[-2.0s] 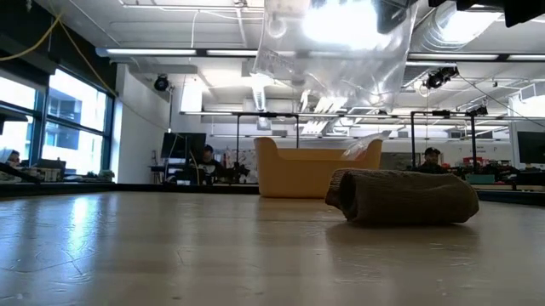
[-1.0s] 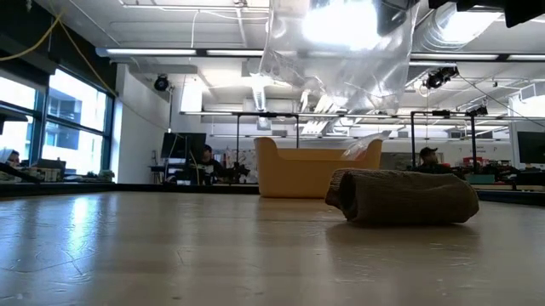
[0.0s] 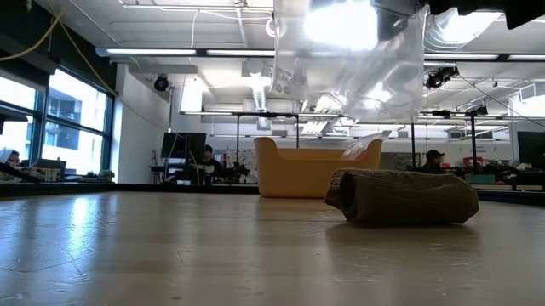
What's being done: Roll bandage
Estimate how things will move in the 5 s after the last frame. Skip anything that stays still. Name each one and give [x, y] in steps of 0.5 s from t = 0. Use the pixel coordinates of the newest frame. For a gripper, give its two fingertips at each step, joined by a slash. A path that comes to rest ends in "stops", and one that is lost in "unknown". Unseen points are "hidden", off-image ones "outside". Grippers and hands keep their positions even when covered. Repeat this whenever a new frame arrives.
clear plastic zip bag: [351, 44] [362, 41] [355, 43] [357, 42] [353, 48] [351, 57] [348, 66] [343, 70] [336, 70] [326, 72] [343, 66]
robot's right gripper: outside outside outside outside outside outside outside outside outside [370, 23]/[367, 24] [398, 3]/[386, 9]

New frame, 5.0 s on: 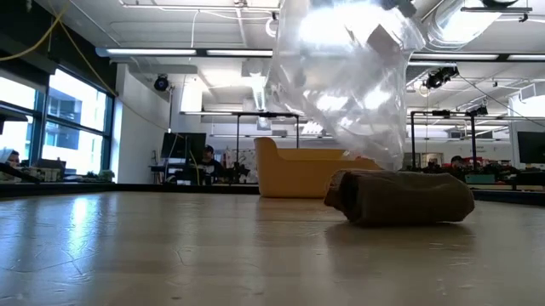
clear plastic zip bag: [343, 66] [339, 66] [339, 67] [342, 67] [345, 65] [336, 68] [335, 66] [325, 68] [299, 73] [301, 86] [301, 94]
robot's left gripper: outside outside outside outside outside outside outside outside outside outside [331, 3]/outside
robot's right gripper: [398, 3]/[386, 9] outside outside outside outside outside outside [345, 5]/[340, 7] [337, 9]/[337, 9] [336, 49]/[336, 49] [338, 51]/[338, 51]

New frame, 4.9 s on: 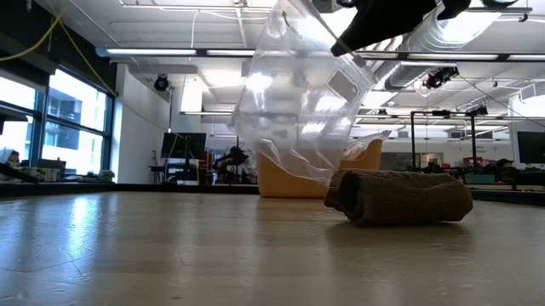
clear plastic zip bag: [302, 97] [298, 80] [304, 61] [307, 71] [313, 103] [316, 105] [316, 107] [321, 110] [316, 121] stops
robot's left gripper: outside [308, 35]/[317, 32] [298, 44]/[304, 42] [296, 43]/[297, 42] [291, 6]/[300, 5] [328, 30]/[338, 27] [330, 43]/[338, 39] [317, 66]/[320, 66] [306, 72]/[306, 72] [301, 70]/[301, 70] [301, 70]/[301, 70]
robot's right gripper: [337, 50]/[337, 50] [341, 34]/[341, 34] [350, 15]/[350, 15] [355, 24]/[355, 24] [343, 64]/[343, 64] [344, 65]/[344, 65] [349, 66]/[349, 66] [349, 63]/[349, 63] [356, 50]/[352, 50] [387, 44]/[373, 44] [365, 66]/[358, 63]

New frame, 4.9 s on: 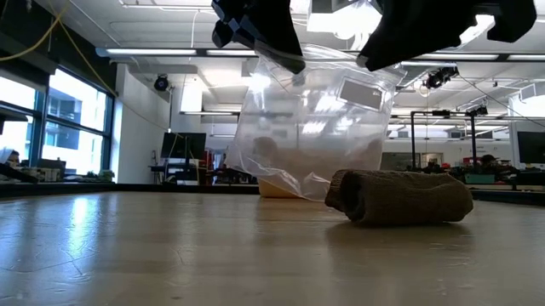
clear plastic zip bag: [314, 124] [314, 125] [310, 127] [311, 123] [326, 105] [321, 98] [321, 110] [306, 140] [294, 149] [283, 152] [279, 154]
robot's left gripper: [301, 70]/[301, 70] [301, 70]/[301, 70] [300, 70]/[300, 70] [299, 70]/[299, 70] [305, 51]/[305, 51] [321, 43]/[321, 43] [309, 39]/[309, 39] [288, 108]/[288, 108] [266, 103]/[266, 103] [259, 122]/[259, 122] [257, 126]/[257, 126]
robot's right gripper: [370, 65]/[362, 62] [360, 66]/[359, 66] [375, 84]/[373, 84] [390, 77]/[385, 73] [363, 23]/[345, 20] [339, 71]/[328, 60] [344, 81]/[331, 78] [350, 90]/[327, 88] [429, 86]/[400, 82] [499, 149]/[449, 155] [457, 191]/[406, 184]

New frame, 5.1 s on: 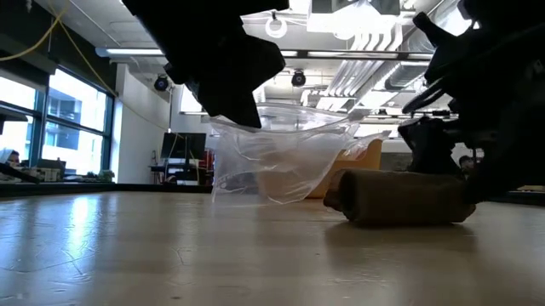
clear plastic zip bag: [279, 154] [283, 154] [277, 156] [287, 153] [298, 151] [296, 149] [285, 148] [271, 108] [279, 105] [285, 99] [319, 116]
rolled brown bandage: [400, 197] [416, 125] [370, 106] [375, 95] [380, 83] [376, 91] [368, 113] [353, 124] [323, 96] [326, 84] [324, 136]
robot's left gripper: [257, 126]/[257, 126] [267, 127]/[267, 127] [296, 110]/[296, 110] [305, 99]/[305, 99] [306, 105]/[306, 105] [314, 100]/[314, 100] [323, 95]/[323, 95] [341, 87]/[341, 87] [350, 82]/[350, 82] [345, 59]/[345, 59] [330, 47]/[330, 47]
robot's right gripper: [461, 197]/[408, 192] [448, 134]/[440, 136] [385, 105]/[383, 106] [405, 117]/[401, 118] [426, 102]/[420, 103] [391, 119]/[389, 119] [382, 121]/[380, 122] [370, 126]/[370, 127] [335, 93]/[337, 99] [343, 60]/[344, 82] outside/[363, 10]

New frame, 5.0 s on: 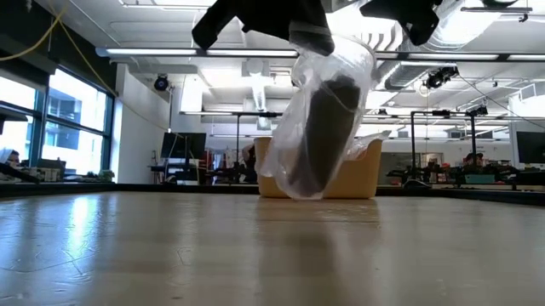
clear plastic zip bag: [319, 116] [347, 81] [378, 85] [411, 117] [433, 122] [459, 116] [491, 128] [471, 132] [456, 156] [456, 186] [452, 198]
rolled brown bandage: [324, 136] [362, 89] [391, 95] [416, 138] [438, 144] [465, 140] [499, 126] [500, 143] [493, 186] [480, 197] [467, 200]
robot's left gripper: [330, 47]/[330, 47] outside outside [290, 43]/[301, 35] outside [403, 41]/[431, 27] [452, 21]/outside [479, 27]/[502, 9] [460, 32]/[460, 31] [417, 25]/[417, 24] [377, 166]/[377, 166]
robot's right gripper: outside/[363, 10] outside/[445, 9] outside [443, 19]/[442, 19] [428, 23]/[428, 23] [454, 3]/[454, 3] outside outside [487, 9]/[487, 9] [436, 103]/[420, 116] [402, 192]/[395, 211]

